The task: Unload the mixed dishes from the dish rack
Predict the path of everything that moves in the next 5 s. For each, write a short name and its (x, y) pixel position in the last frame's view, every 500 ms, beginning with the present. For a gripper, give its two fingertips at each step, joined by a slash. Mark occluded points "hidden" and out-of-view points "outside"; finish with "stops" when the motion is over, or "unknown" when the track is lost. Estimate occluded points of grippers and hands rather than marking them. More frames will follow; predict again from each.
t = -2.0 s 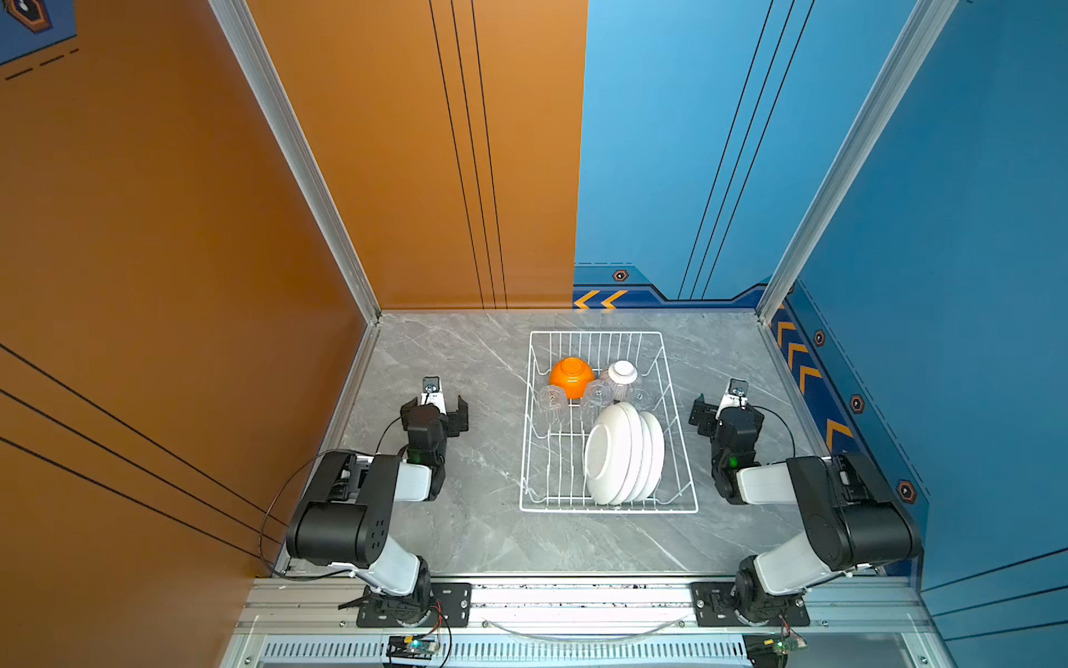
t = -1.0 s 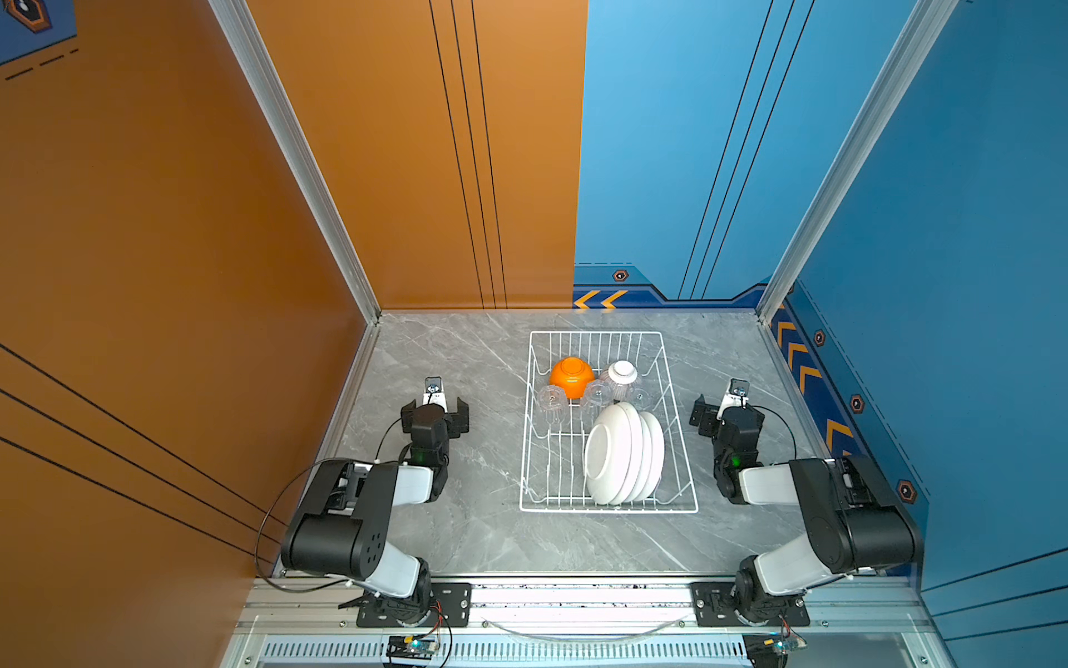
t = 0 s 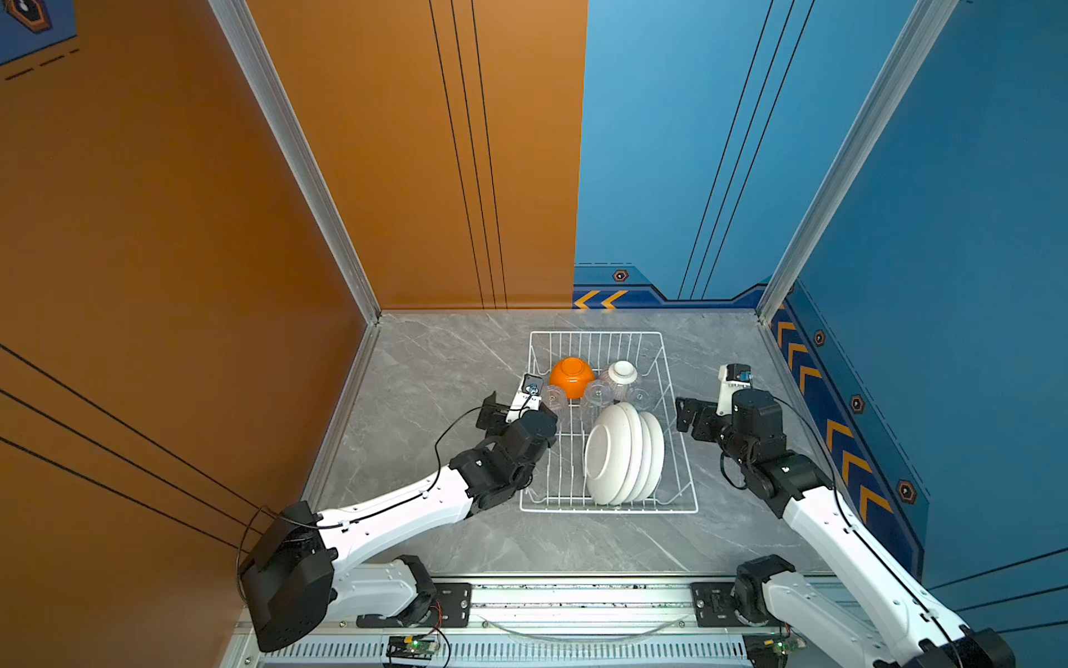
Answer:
white plate with red fruit pattern: (621, 453) (621, 453) (621, 453) (621, 453) (622, 451) (624, 445) (624, 425) (624, 405) (624, 384) (624, 369) (625, 362)
robot's left gripper: (496, 395)/(541, 406) (520, 403)/(564, 420) (524, 405)/(568, 423) (522, 405)/(566, 421) (519, 408)/(563, 425) (517, 405)/(562, 422) (516, 400)/(561, 418) (534, 391)/(579, 416) (565, 392)/(609, 423) (608, 390)/(655, 420) (603, 364)/(650, 380)
robot's right gripper: (677, 400)/(719, 406) (656, 420)/(678, 423) (639, 435)/(650, 435) (634, 439)/(641, 439) (627, 439)/(634, 439) (629, 432)/(634, 433) (627, 405)/(631, 406) (620, 384)/(624, 385) (626, 355)/(629, 356) (622, 339)/(625, 340) (634, 333)/(636, 335)

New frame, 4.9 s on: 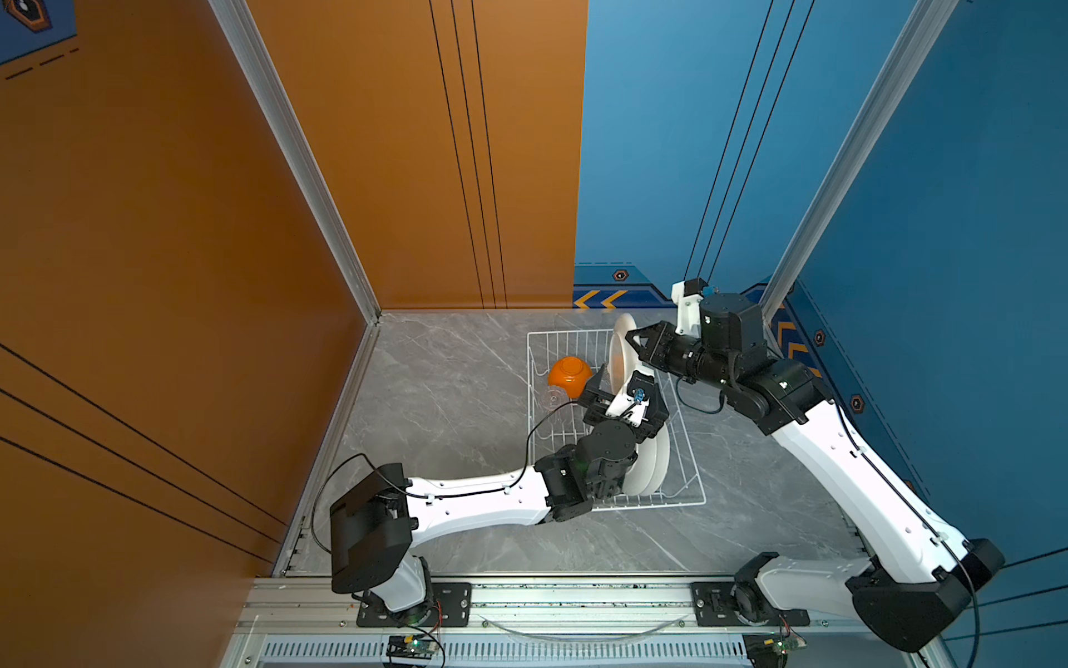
white plate with red fruit pattern: (624, 364) (626, 356) (625, 354) (622, 352) (617, 351) (599, 343) (526, 333) (444, 401) (443, 450) (451, 456) (456, 463)
robot's left gripper: (605, 366)/(655, 385) (610, 365)/(640, 375) (613, 362)/(624, 366) (608, 358)/(613, 359) (602, 359)/(607, 360) (589, 350)/(594, 351) (509, 339)/(514, 339) (417, 406)/(422, 404) (418, 467)/(422, 464) (426, 473)/(430, 470) (423, 489)/(435, 477)
robot's right gripper: (628, 335)/(631, 337) (636, 327)/(638, 329) (637, 325)/(639, 327) (637, 323)/(638, 326) (641, 305)/(648, 318) (656, 303)/(664, 320) (661, 325)/(679, 340) (651, 363)/(684, 372) (635, 398)/(668, 399) (626, 420)/(649, 420) (626, 434)/(644, 437)

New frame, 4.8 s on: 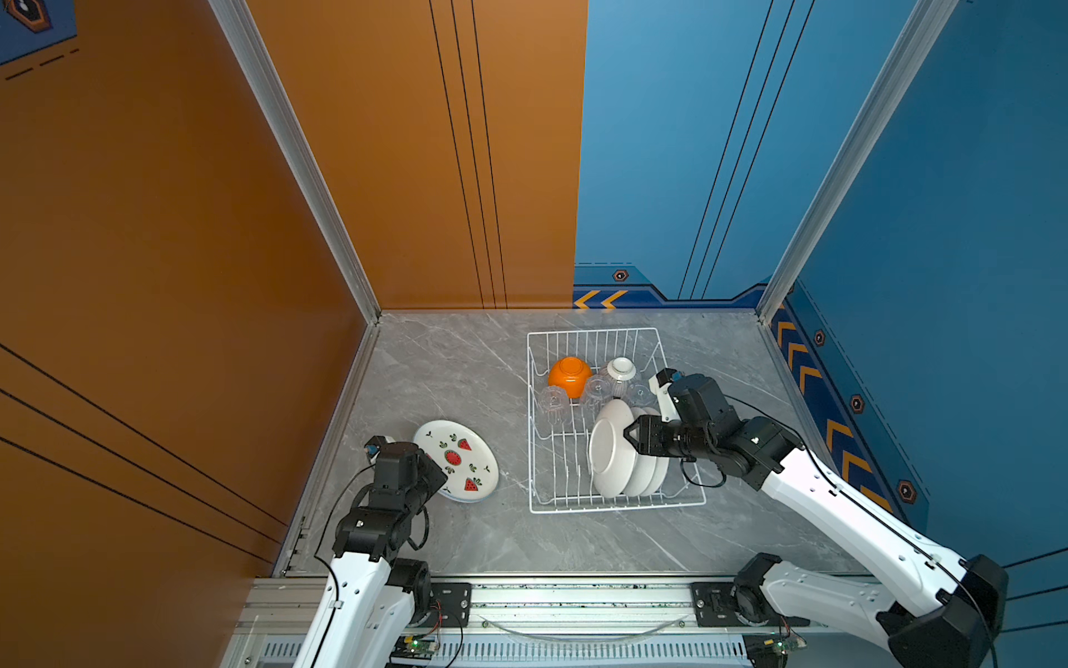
plate with green and red rim: (612, 449) (612, 448) (612, 447) (612, 443) (610, 427) (608, 410) (607, 395) (611, 382) (615, 379) (614, 380) (610, 388)
robot's left gripper: (429, 472)/(433, 469) (412, 510)/(442, 480) (418, 483)/(455, 456) (451, 443)/(497, 437) (461, 422)/(508, 422) (472, 410)/(519, 415) (507, 397)/(553, 412) (555, 394)/(596, 424) (587, 398)/(626, 432) (595, 389)/(623, 409) (599, 389)/(618, 403)
robot's right gripper: (625, 433)/(643, 435) (622, 434)/(639, 436) (616, 441)/(632, 443) (607, 435)/(613, 435) (604, 420)/(607, 421) (605, 398)/(608, 399) (605, 383)/(608, 384) (611, 368)/(614, 370) stops

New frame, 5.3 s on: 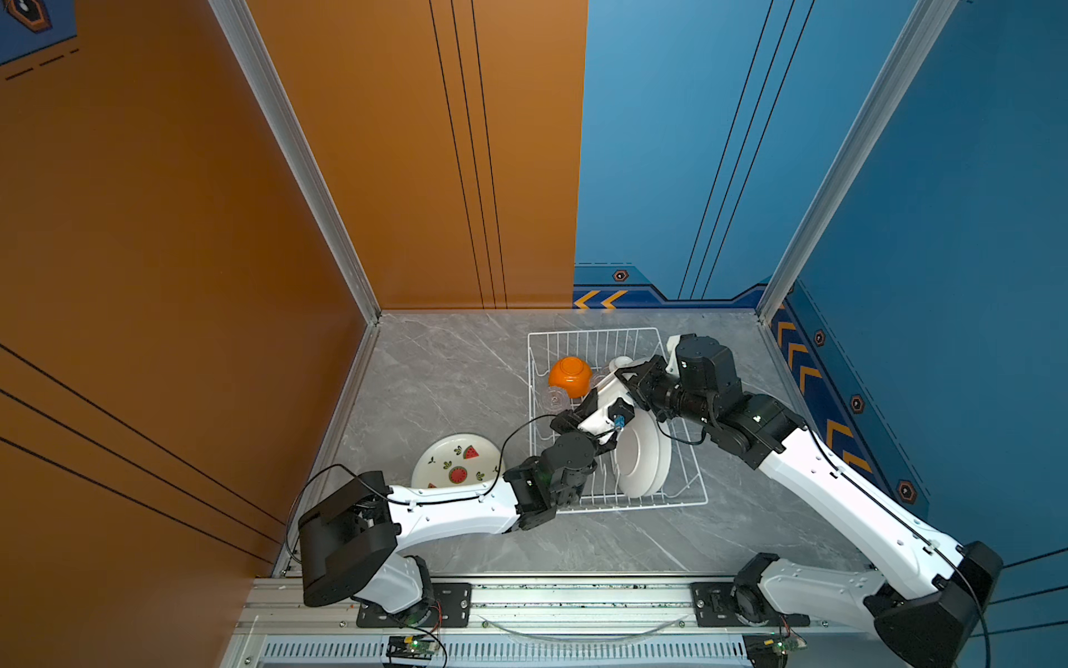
plate with green and red rim: (607, 394) (604, 387) (600, 379) (480, 365) (444, 431) (457, 465) (460, 473) stops
robot's left gripper: (596, 391)/(599, 393) (591, 388)/(595, 391) (585, 379)/(589, 381) (473, 367)/(479, 367) (416, 447)/(420, 445) (439, 479)/(443, 476) (443, 484)/(446, 480) (429, 507)/(456, 474) (425, 519)/(454, 482) (409, 515)/(441, 476) (420, 479)/(454, 446)
robot's right gripper: (618, 373)/(620, 376) (615, 370)/(618, 375) (642, 343)/(651, 359) (663, 358)/(677, 370) (657, 379)/(674, 387) (654, 397)/(672, 402) (655, 406)/(673, 411) (656, 412)/(675, 417) (653, 415)/(681, 421) (646, 420)/(677, 424) (634, 430)/(664, 431)

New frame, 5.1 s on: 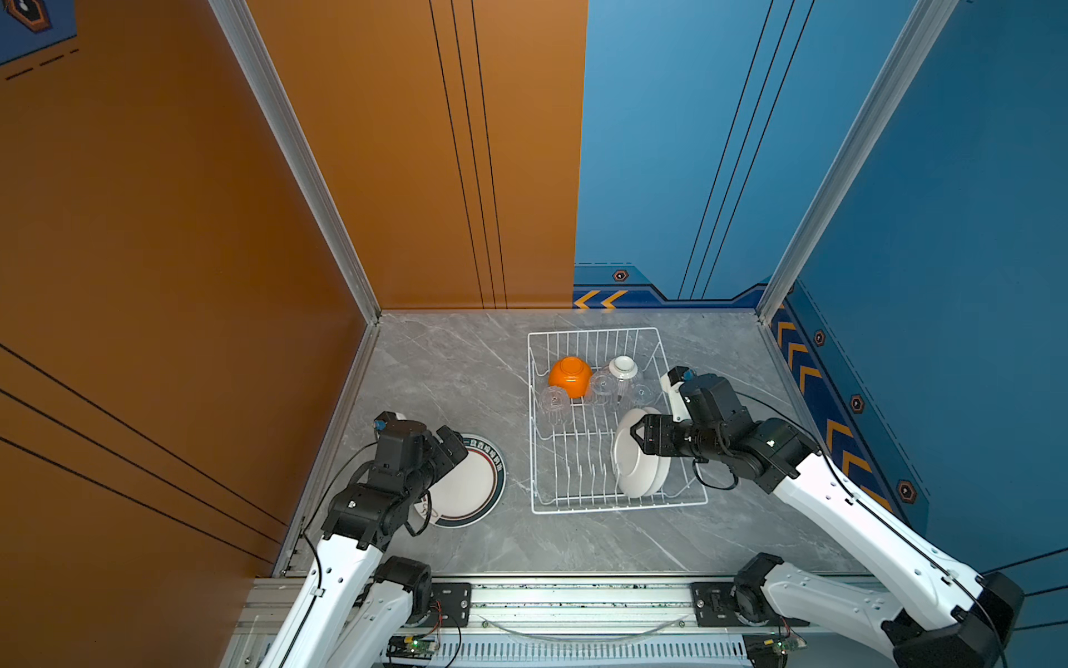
white plate with thin dark rim: (636, 453) (634, 452) (632, 451) (631, 451) (631, 451) (630, 450) (628, 450) (627, 449) (627, 446) (625, 424) (618, 402)
robot's left gripper: (425, 466)/(460, 437) (452, 423)/(491, 409) (476, 411)/(515, 403) (497, 403)/(534, 398) (506, 389)/(543, 385) (474, 382)/(515, 373) (458, 371)/(498, 355) (451, 369)/(487, 349) (447, 393)/(482, 373) (455, 400)/(489, 381) (487, 391)/(523, 384)
robot's right gripper: (632, 431)/(662, 432) (625, 429)/(653, 432) (625, 430)/(646, 434) (623, 435)/(637, 437) (626, 436)/(633, 437) (623, 437)/(627, 437) (622, 435)/(625, 435) (622, 434)/(625, 434) (622, 433)/(625, 433) (620, 401)/(623, 402) (615, 380)/(619, 381)

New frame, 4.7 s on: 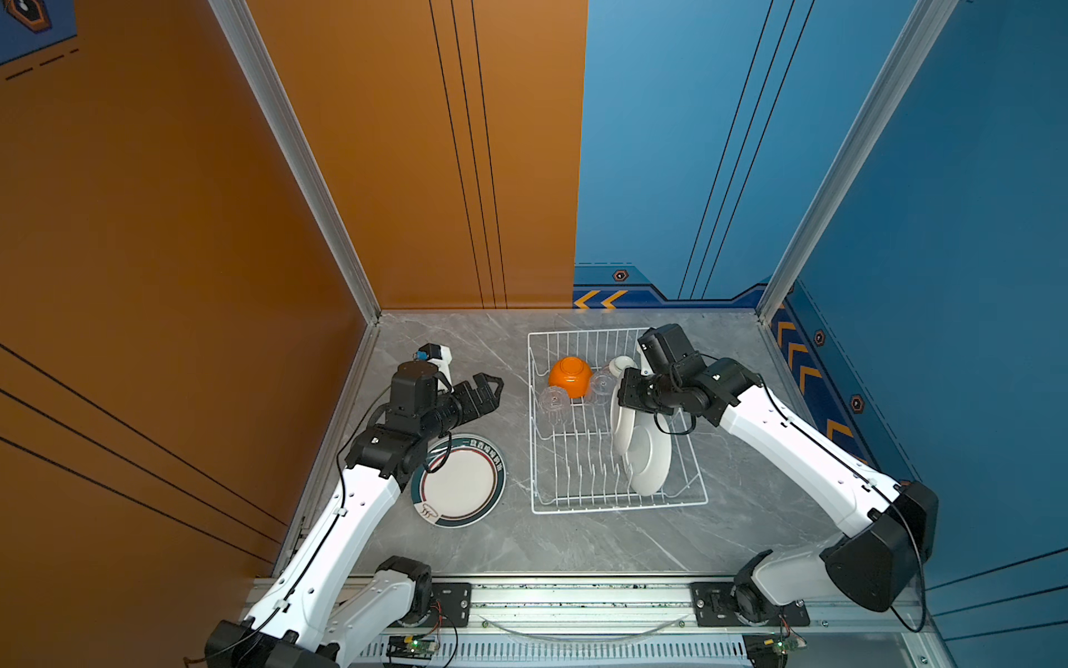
white plate with thin dark rim: (624, 412) (614, 395) (606, 382) (608, 379) (609, 375) (607, 377) (605, 380) (603, 382) (599, 386) (597, 390) (578, 380)
robot's left gripper: (467, 398)/(502, 383) (505, 390)/(541, 390) (544, 386)/(583, 407) (575, 391)/(611, 425) (581, 389)/(616, 421) (589, 382)/(615, 404) (594, 384)/(610, 398) (594, 384)/(605, 393) (591, 383)/(600, 391) (589, 380)/(591, 381) (575, 374)/(577, 375)
robot's right gripper: (619, 394)/(622, 395) (612, 376)/(616, 377) (606, 365)/(609, 366) (609, 363)/(612, 364) (615, 360)/(618, 362) (610, 365)/(612, 367) (608, 365)/(610, 367) (609, 365)/(611, 367) (607, 364)/(609, 367) (615, 350)/(622, 362) (641, 346)/(650, 361)

